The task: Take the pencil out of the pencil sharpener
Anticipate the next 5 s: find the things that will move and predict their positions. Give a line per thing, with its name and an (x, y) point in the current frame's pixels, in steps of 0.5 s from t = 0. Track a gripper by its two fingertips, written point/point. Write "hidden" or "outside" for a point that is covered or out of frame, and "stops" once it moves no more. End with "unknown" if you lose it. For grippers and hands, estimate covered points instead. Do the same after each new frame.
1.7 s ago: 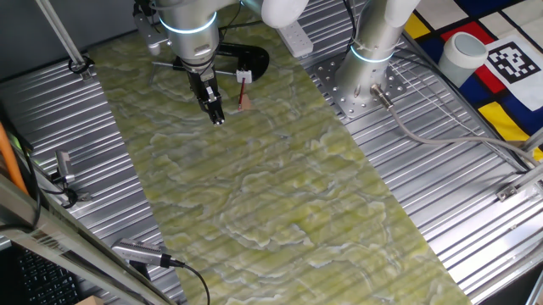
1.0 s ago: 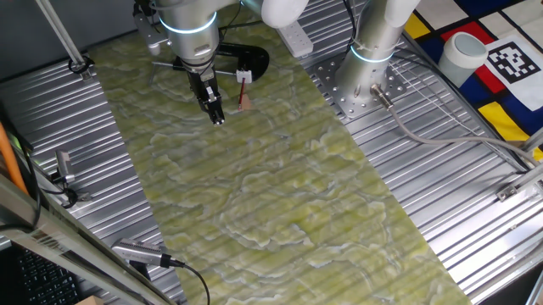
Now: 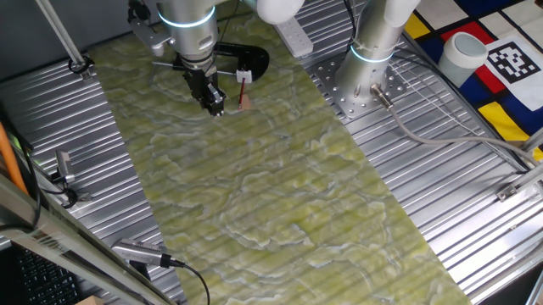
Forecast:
gripper: (216, 116)/(205, 106) (209, 104)/(208, 103) (217, 87)/(217, 87) (224, 92)/(224, 92) (221, 92)/(221, 92) (222, 92)/(222, 92) (222, 92)/(222, 92) (225, 91)/(224, 91) (238, 90)/(232, 89) (241, 92)/(235, 91) (244, 93)/(238, 92)

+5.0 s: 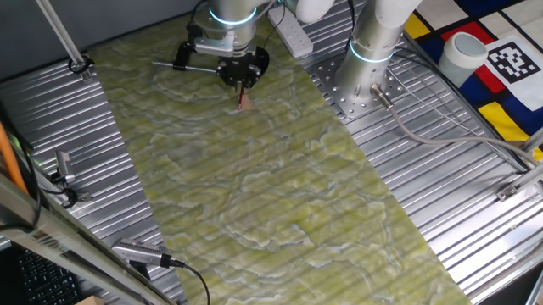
red pencil: (242, 92) (242, 92) (241, 93) (240, 98) (237, 109) (236, 113) (235, 115) stops
gripper: (244, 92)/(238, 91) (244, 95)/(238, 94) (244, 98)/(238, 97) (241, 103)/(239, 103) (239, 113)/(237, 112) (236, 118)/(234, 118) (237, 119)/(232, 118) (239, 112)/(230, 109) (244, 95)/(244, 95) (256, 83)/(256, 83) (239, 98)/(239, 98)

